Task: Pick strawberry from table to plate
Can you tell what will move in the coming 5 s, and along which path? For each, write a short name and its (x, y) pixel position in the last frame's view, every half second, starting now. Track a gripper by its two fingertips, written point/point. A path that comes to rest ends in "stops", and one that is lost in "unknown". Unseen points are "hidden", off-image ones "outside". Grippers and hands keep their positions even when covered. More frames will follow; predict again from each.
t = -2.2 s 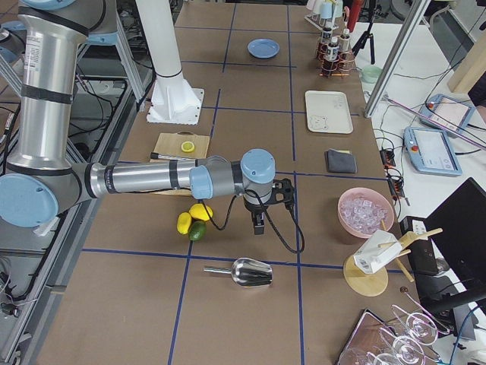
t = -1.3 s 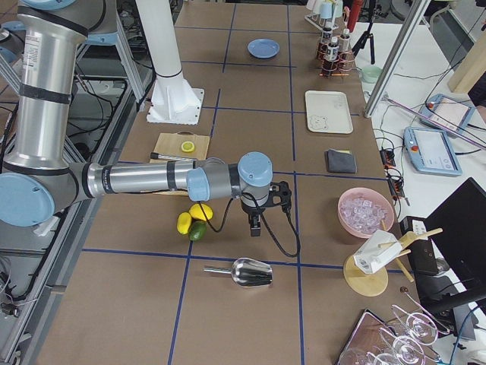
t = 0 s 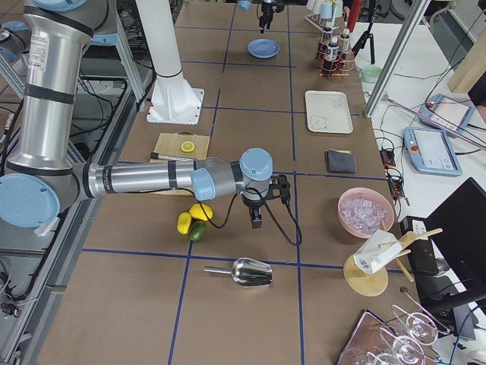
blue plate: (264, 48) (264, 48) (264, 48) (264, 48) (266, 52) (269, 56) (257, 85) (250, 104) (251, 107) stops
robot's left gripper: (268, 29)/(262, 33) (270, 38)/(265, 42) (270, 40)/(266, 44) (269, 42)/(266, 46) (269, 44)/(268, 45) (271, 53)/(271, 53) (256, 79)/(256, 80) (249, 95)/(249, 95) (252, 97)/(252, 98) stops

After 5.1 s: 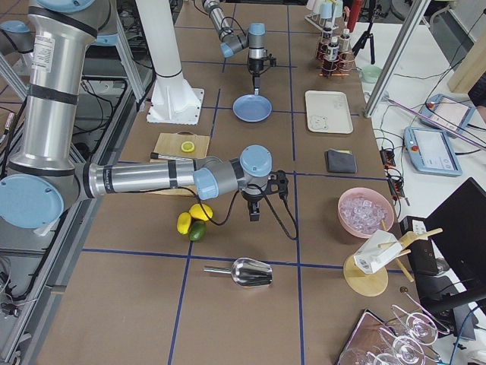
red strawberry: hidden hidden (255, 205) (255, 205) (255, 204) (255, 203) (256, 171) (257, 124) (250, 100) (250, 102) (251, 105)
robot's left gripper: (255, 95)/(255, 97) (259, 87)/(260, 89) (259, 86)/(260, 88) (259, 86)/(260, 88) (259, 86)/(260, 88) (259, 86)/(260, 88) (260, 84)/(261, 86) (264, 76)/(265, 78) (268, 60)/(266, 63) (269, 50)/(266, 53) (269, 49)/(267, 52)
robot's right gripper: (250, 193)/(253, 216) (252, 191)/(252, 211) (253, 189)/(253, 207) (254, 195)/(253, 212) (253, 198)/(252, 214) (254, 202)/(253, 209) (258, 171)/(257, 176) (256, 120)/(254, 125) (249, 99)/(247, 103) (251, 102)/(249, 106) (252, 105)/(250, 109)

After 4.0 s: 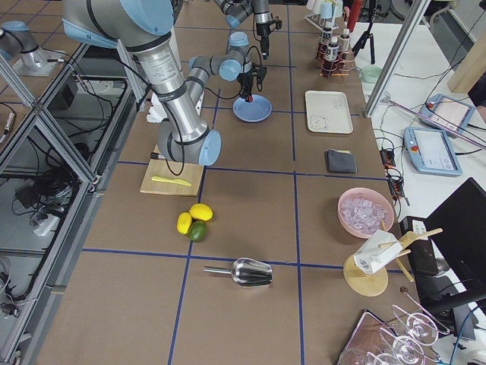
robot's left gripper: (268, 59)/(266, 62) (269, 49)/(266, 53) (269, 49)/(267, 52) (269, 49)/(267, 52) (269, 49)/(267, 52) (269, 49)/(267, 52) (269, 49)/(267, 52) (269, 49)/(267, 52) (269, 46)/(266, 50) (275, 27)/(270, 32) (279, 3)/(274, 8)
robot's right gripper: (249, 99)/(247, 103) (251, 103)/(249, 107) (252, 105)/(250, 109) (252, 107)/(250, 111) (252, 108)/(250, 112) (252, 107)/(250, 111) (252, 108)/(250, 111) (253, 105)/(249, 113) (256, 100)/(250, 112) (255, 121)/(253, 136) (264, 154)/(266, 171)

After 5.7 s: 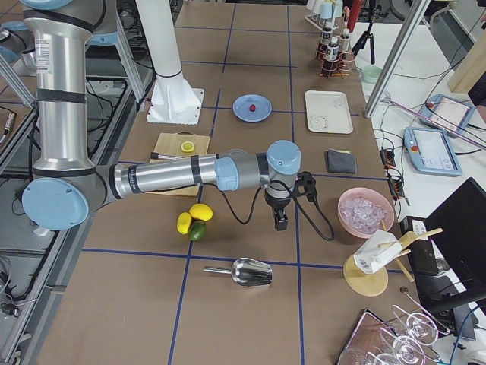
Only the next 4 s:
robot's right gripper: (272, 200)/(278, 224) (263, 218)/(271, 243) (261, 222)/(267, 247) (260, 222)/(267, 247) (260, 220)/(266, 246) (257, 221)/(263, 246) stops

